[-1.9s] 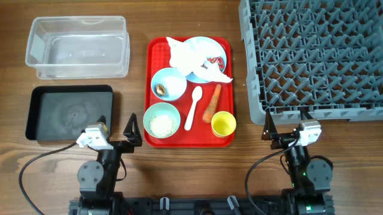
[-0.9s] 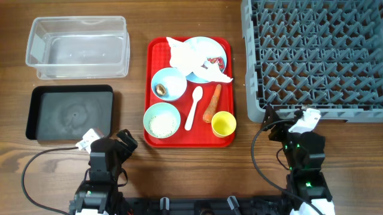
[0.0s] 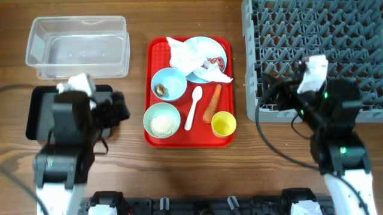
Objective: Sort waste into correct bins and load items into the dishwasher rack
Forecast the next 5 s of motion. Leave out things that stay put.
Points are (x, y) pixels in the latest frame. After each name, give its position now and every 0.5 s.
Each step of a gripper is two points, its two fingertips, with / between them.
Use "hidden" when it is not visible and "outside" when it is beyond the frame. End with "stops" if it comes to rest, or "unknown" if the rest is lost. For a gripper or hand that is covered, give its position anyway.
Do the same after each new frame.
light blue bowl: (169, 84) (169, 84) (169, 84) (169, 84) (169, 84) (169, 84) (167, 85) (133, 87) (107, 96) (90, 98) (84, 97)
brown food scrap: (160, 90) (160, 90) (160, 90) hidden hidden hidden hidden (128, 95) (104, 103) hidden (81, 121)
robot's left gripper: (89, 104)/(122, 94) (123, 91)/(152, 89) (128, 83)/(157, 82) (154, 66)/(183, 74) (177, 87)/(192, 95) (184, 91)/(189, 94) (184, 95)/(184, 95) (145, 85)/(145, 85) (111, 91)/(111, 91) (90, 91)/(90, 91) (81, 86)/(81, 86)
robot's right gripper: (262, 73)/(294, 69) (255, 71)/(285, 64) (253, 75)/(282, 67) (253, 77)/(282, 69) (257, 79)/(277, 73) stops

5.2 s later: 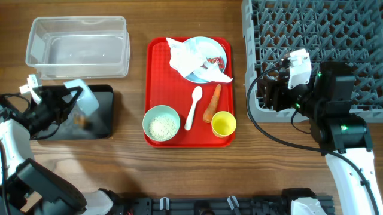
light blue bowl: (83, 97) (108, 84) (134, 71) hidden hidden hidden (163, 86) stops
brown food scrap: (81, 121) (66, 115) (51, 110) (50, 109) (50, 109) (50, 109) (50, 109) (50, 109) (50, 109) (50, 109) hidden
green bowl: (161, 123) (161, 123) (161, 123) (161, 123) (161, 123) (161, 123) (161, 123) (160, 123) (135, 115) (106, 107) (91, 100)
white rice: (162, 128) (162, 128) (162, 128) (162, 128) (162, 128) (162, 128) (162, 128) (160, 128) (136, 121) (105, 114) (89, 114)
robot's left gripper: (82, 89)/(82, 89) (89, 86)/(89, 86) (146, 67)/(146, 67) (179, 86)/(179, 86) (164, 92)/(183, 98) (173, 111)/(196, 118) (178, 124)/(184, 125) (177, 126)/(177, 126) (169, 110)/(169, 110) (118, 96)/(118, 96) (96, 88)/(96, 88)

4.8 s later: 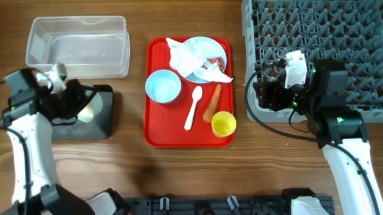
green bowl: (88, 104) (96, 94) (90, 92) (83, 96) (86, 93) (129, 110) (160, 120) (163, 121) stops
white rice: (86, 111) (94, 118) (94, 117) (94, 117) (94, 116) stops
robot's left gripper: (96, 90)/(96, 90) (98, 87)/(98, 87) (90, 86)/(90, 86) (81, 88)/(81, 88) (87, 84)/(87, 84) (162, 107)/(162, 107) (181, 117)/(181, 117) (175, 121)/(190, 122) (181, 74)/(210, 81) (177, 48)/(201, 60) (188, 55)/(209, 67)

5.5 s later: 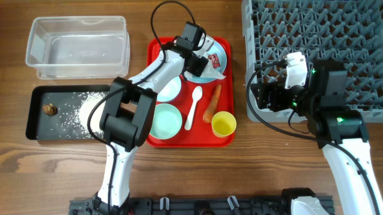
crumpled white napkin: (199, 63) (164, 34) (129, 5) (93, 23) (94, 53) stops
red wrapper: (214, 60) hidden hidden (98, 11) (117, 44) stops
robot's left gripper: (197, 63)/(201, 65) (194, 51)/(194, 51) outside (89, 29)/(90, 29) (76, 36)/(105, 30) (134, 34)/(162, 37) (177, 63)/(201, 73) (200, 91)/(222, 106) (209, 106)/(229, 119) (209, 107)/(225, 118) (207, 118)/(220, 128)

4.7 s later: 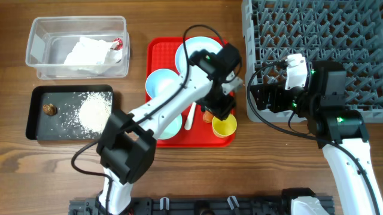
yellow cup: (223, 124) (223, 124) (221, 121) (216, 70) (212, 53) (217, 57) (221, 58) (233, 59) (259, 62) (288, 68) (310, 85)
robot's left gripper: (213, 108)/(226, 119) (211, 118)/(217, 123) (213, 116)/(213, 116) (205, 68)/(205, 68) (204, 55)/(204, 55) (212, 60)/(212, 60) (213, 60)/(213, 60) (213, 60)/(213, 59) (203, 58)/(207, 58) (187, 63)/(195, 62) (181, 64)/(190, 63)
robot's right gripper: (251, 88)/(279, 83) (251, 88)/(279, 83) (251, 83)/(279, 77) (243, 78)/(267, 71) (229, 74)/(240, 51) (228, 71)/(232, 49) (222, 71)/(224, 56) (240, 66)/(242, 51) (275, 55)/(279, 51) (292, 69)/(307, 76) (306, 84)/(325, 92)

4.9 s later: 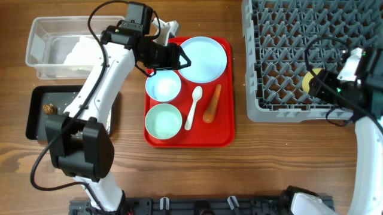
yellow cup: (315, 82) (290, 97) stops
carrot: (212, 104) (212, 104) (212, 104) (212, 104) (212, 104) (212, 105) (212, 104) (211, 99) (149, 75) (86, 81) (67, 88)
robot's left gripper: (181, 64)/(190, 63) (180, 64)/(190, 63) (177, 64)/(192, 63) (195, 82)/(217, 92) (204, 103)/(222, 114) (209, 107)/(218, 112) (209, 111)/(213, 113) (210, 99)/(214, 101) (152, 72)/(157, 72) (88, 82)/(93, 79) (66, 89)/(71, 86)
robot's right gripper: (311, 83)/(330, 91) (285, 94)/(303, 99) (287, 67)/(318, 76) (283, 48)/(313, 56) (282, 49)/(313, 56) stops

